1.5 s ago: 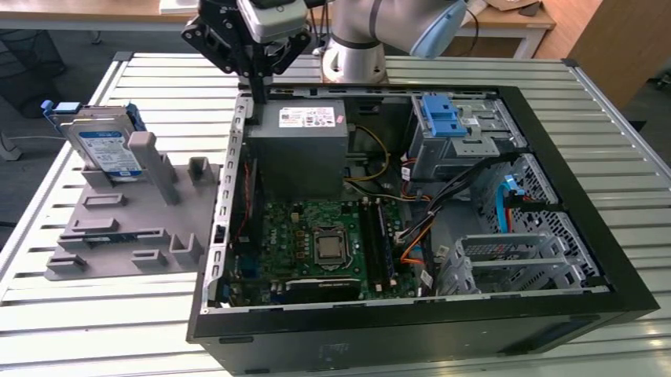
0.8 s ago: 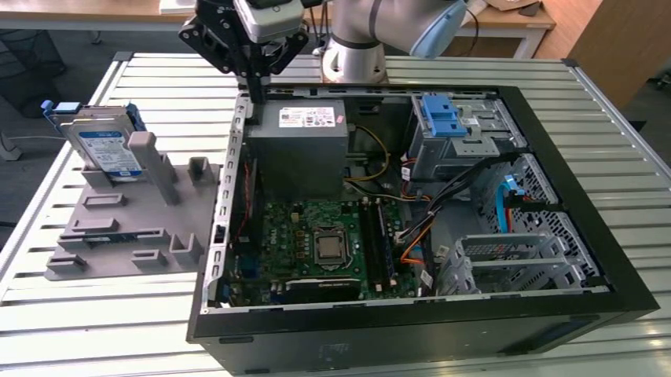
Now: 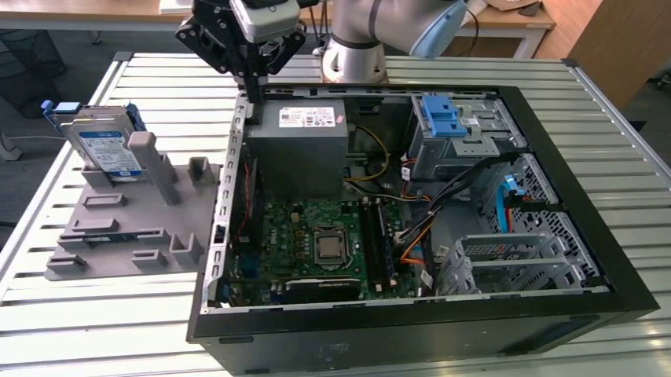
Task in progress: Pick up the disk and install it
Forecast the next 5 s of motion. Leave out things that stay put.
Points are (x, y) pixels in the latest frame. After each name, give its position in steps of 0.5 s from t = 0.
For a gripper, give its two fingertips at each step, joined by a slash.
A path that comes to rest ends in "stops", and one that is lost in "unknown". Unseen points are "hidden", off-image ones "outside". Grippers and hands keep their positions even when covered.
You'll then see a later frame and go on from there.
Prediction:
gripper: (258, 101)/(258, 101) (257, 101)/(256, 101) (256, 101)/(256, 101) (255, 101)/(255, 101) (250, 101)/(250, 101) (249, 101)/(248, 101) (248, 101)/(248, 101) (246, 101)/(246, 101) stops

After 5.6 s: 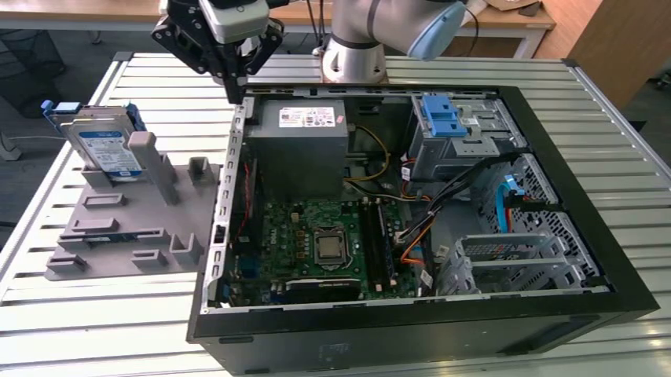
gripper: (239, 101)/(239, 101) (237, 101)/(237, 101) (235, 101)/(234, 101) (233, 101)/(232, 101) (231, 101)/(230, 101) (229, 102)/(228, 102) (227, 102)/(226, 102) (225, 102)/(225, 102) (223, 102)/(223, 102) stops

